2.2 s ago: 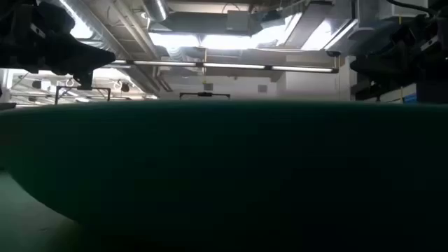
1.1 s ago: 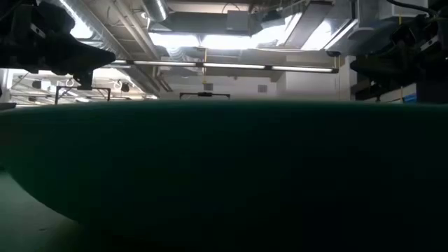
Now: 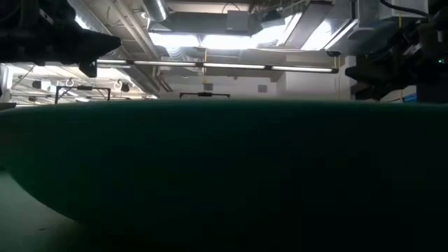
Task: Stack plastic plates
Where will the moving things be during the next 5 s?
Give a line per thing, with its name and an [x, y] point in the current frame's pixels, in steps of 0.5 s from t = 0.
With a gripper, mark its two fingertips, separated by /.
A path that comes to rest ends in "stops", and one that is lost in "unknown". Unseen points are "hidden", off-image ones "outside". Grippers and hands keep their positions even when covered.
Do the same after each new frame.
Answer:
dark teal plate: [237, 172] [237, 172] [237, 172] [237, 171] [237, 171] [233, 168] [225, 167] [224, 184] [239, 85] [240, 105] [224, 120]
robot's left gripper: [121, 43]/[121, 42] [144, 48]/[144, 48] [169, 34]/[169, 34] [185, 42]/[182, 32] [161, 130]/[162, 123] [162, 162]/[164, 160] [169, 163]/[170, 163] [178, 134]/[178, 134] [203, 66]/[203, 66] [207, 82]/[207, 82] [198, 101]/[199, 101]
robot's right gripper: [348, 71]/[348, 71] [347, 53]/[347, 53] [350, 38]/[350, 38] [335, 45]/[335, 45] [320, 55]/[320, 55] [315, 66]/[315, 66] stops

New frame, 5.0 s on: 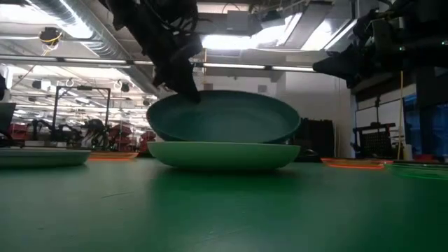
dark teal plate: [224, 120] [223, 138] [224, 148] stops
robot's left gripper: [198, 101]/[199, 101] [197, 122]/[198, 122] [195, 107]/[198, 105] [164, 96]/[165, 93] [184, 63]/[186, 61] outside outside outside outside stops
robot's right gripper: [314, 64]/[314, 64] [315, 66]/[315, 66] [315, 67]/[315, 67] [315, 67]/[315, 67] [315, 61]/[315, 61] [332, 65]/[331, 65] [395, 66]/[392, 68] outside outside outside [426, 122]/[426, 122]

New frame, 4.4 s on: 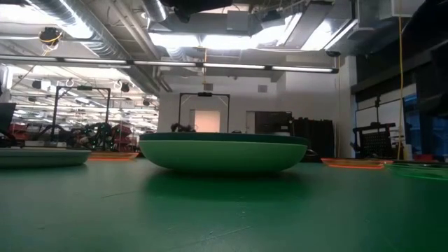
pink plate: hidden hidden hidden [273, 73] [251, 101] [230, 130] [227, 135] [229, 144] hidden hidden hidden
robot's left gripper: outside outside outside outside outside outside outside [168, 55]/[168, 50] [85, 119]/[87, 119] [74, 148]/[75, 152] [62, 164]/[63, 168]
robot's right gripper: outside outside [350, 90]/[350, 90] [275, 66]/[275, 66] [245, 100]/[245, 100] [238, 119]/[238, 119] [240, 109]/[242, 111] [286, 81]/[283, 83] [308, 77]/[304, 79] stops

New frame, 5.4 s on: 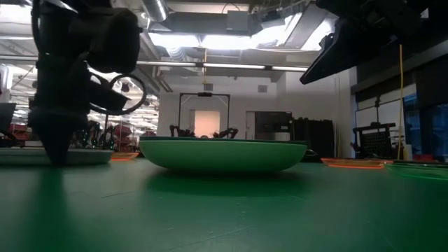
pale grey-green plate: [52, 157] [68, 127] [135, 87] [172, 97] [208, 106] hidden hidden hidden hidden hidden hidden
translucent green plate: [423, 172] [423, 172] [423, 172] [423, 172] [423, 172] [423, 172] [423, 172] [423, 172] [423, 172] [420, 171] [400, 165]
robot's left gripper: [55, 165]/[55, 165] [68, 129]/[68, 130] [142, 66]/[141, 66] [200, 77]/[199, 77] [196, 98]/[195, 98] [194, 86]/[190, 83] [192, 64]/[188, 61] [195, 62]/[191, 59] stops
robot's right gripper: [307, 77]/[303, 79] [307, 77]/[303, 79] [307, 77]/[303, 79] [307, 77]/[303, 79] [311, 87]/[307, 89] [326, 99]/[318, 101] [397, 125]/[383, 127] [411, 157]/[411, 151] [416, 180]/[415, 167] [418, 176]/[416, 173] [414, 174]/[414, 174]

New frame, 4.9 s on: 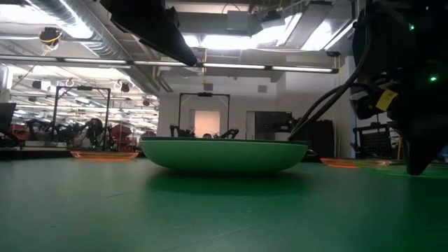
translucent green plate: [407, 169] [371, 148] [334, 129] [296, 112] [257, 94] [242, 92] [239, 103] [236, 107] [233, 119] [230, 127] [228, 144]
robot's left gripper: [195, 63]/[192, 59] [195, 63]/[192, 59] [190, 66]/[185, 62] [190, 66]/[185, 62] [190, 66]/[185, 62] [190, 66]/[186, 62] [190, 66]/[186, 62] [190, 66]/[185, 62] [189, 66]/[184, 62] [172, 42]/[164, 34] [173, 35]/[165, 27]
robot's right gripper: [415, 174]/[415, 174] [396, 151]/[396, 151] [342, 113]/[342, 113] [299, 95]/[299, 95] [273, 70]/[273, 70] [268, 65]/[268, 65] [256, 91]/[256, 91] [254, 91]/[254, 91] [254, 116]/[254, 116] [253, 120]/[253, 120] [254, 128]/[250, 126]

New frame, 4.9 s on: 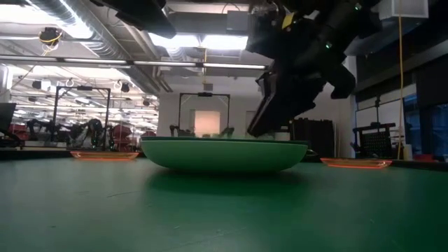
translucent orange plate: [356, 163] [356, 163] [356, 163] [356, 163] [356, 163] [353, 163] [346, 162] [322, 148] [294, 127] [265, 96] [239, 103]
robot's left gripper: [173, 35]/[165, 27] [174, 35]/[166, 27] [173, 34]/[165, 26] [177, 35]/[171, 28] [180, 37]/[174, 30] [179, 37]/[173, 30] [179, 37]/[173, 30] [179, 37]/[173, 30] [179, 37]/[173, 30] [179, 37]/[173, 30] [184, 31]/[179, 24]
robot's right gripper: [253, 131]/[250, 130] [287, 105]/[279, 105] [331, 103]/[325, 101] [342, 135]/[342, 130] [332, 158]/[335, 153] [334, 166]/[337, 161] [333, 164]/[333, 163] [327, 150]/[327, 150] [300, 116]/[300, 116] [286, 76]/[286, 76] [264, 84]/[264, 84]

